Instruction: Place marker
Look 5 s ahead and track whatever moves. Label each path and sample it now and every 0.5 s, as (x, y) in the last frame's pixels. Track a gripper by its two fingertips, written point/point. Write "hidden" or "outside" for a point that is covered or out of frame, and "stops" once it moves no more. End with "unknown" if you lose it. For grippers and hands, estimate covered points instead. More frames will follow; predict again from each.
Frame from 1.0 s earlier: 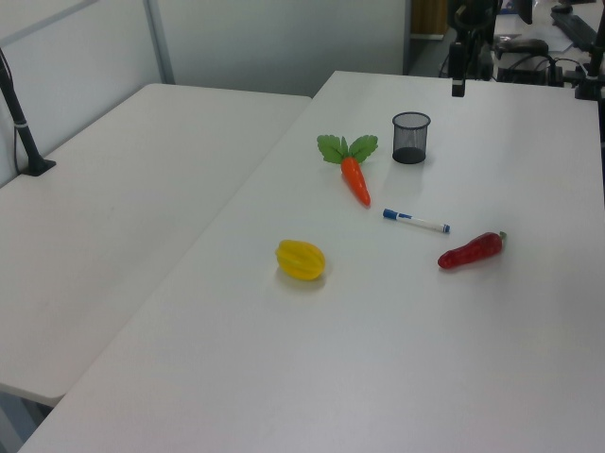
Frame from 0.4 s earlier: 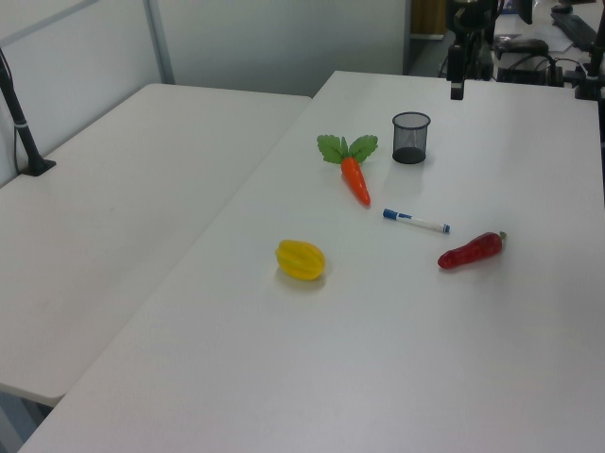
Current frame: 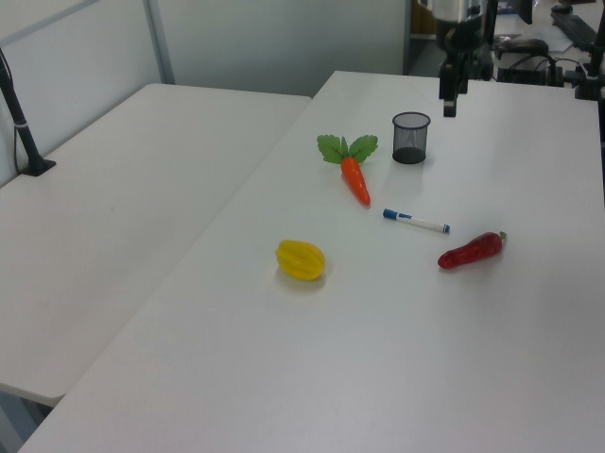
white marker with blue cap: (416, 221) (416, 221) (416, 221) (416, 221) (416, 221) (416, 221) (416, 220) (418, 205) (429, 158) (441, 118) (431, 81)
gripper: (461, 93)/(450, 114) (440, 142)/(427, 164) (427, 179)/(413, 202) (414, 199)/(399, 220) (407, 212)/(401, 219) (407, 214)/(402, 220) (405, 215)/(402, 219) (406, 205)/(403, 209) (417, 150)/(414, 154) (435, 115)/(431, 119) (423, 73)/(419, 76)

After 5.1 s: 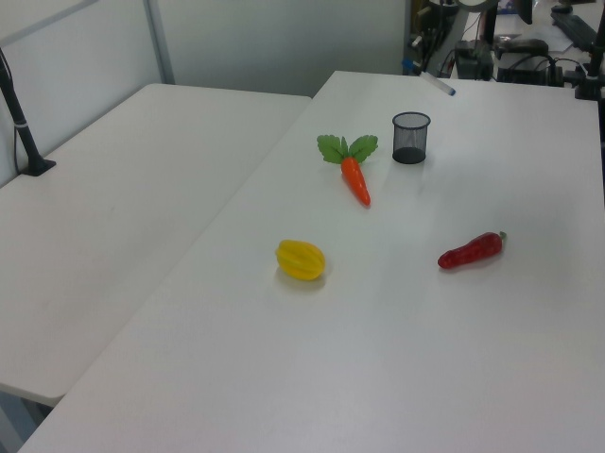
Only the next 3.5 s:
white marker with blue cap: (428, 77) (406, 79) (400, 105) (405, 122) (406, 129) stops
gripper: (420, 70)/(416, 72) (398, 71)/(394, 74) (395, 96)/(391, 99) (395, 100)/(389, 105) (398, 93)/(377, 108) (390, 100)/(371, 118) (433, 90)/(420, 112) (470, 72)/(459, 95)

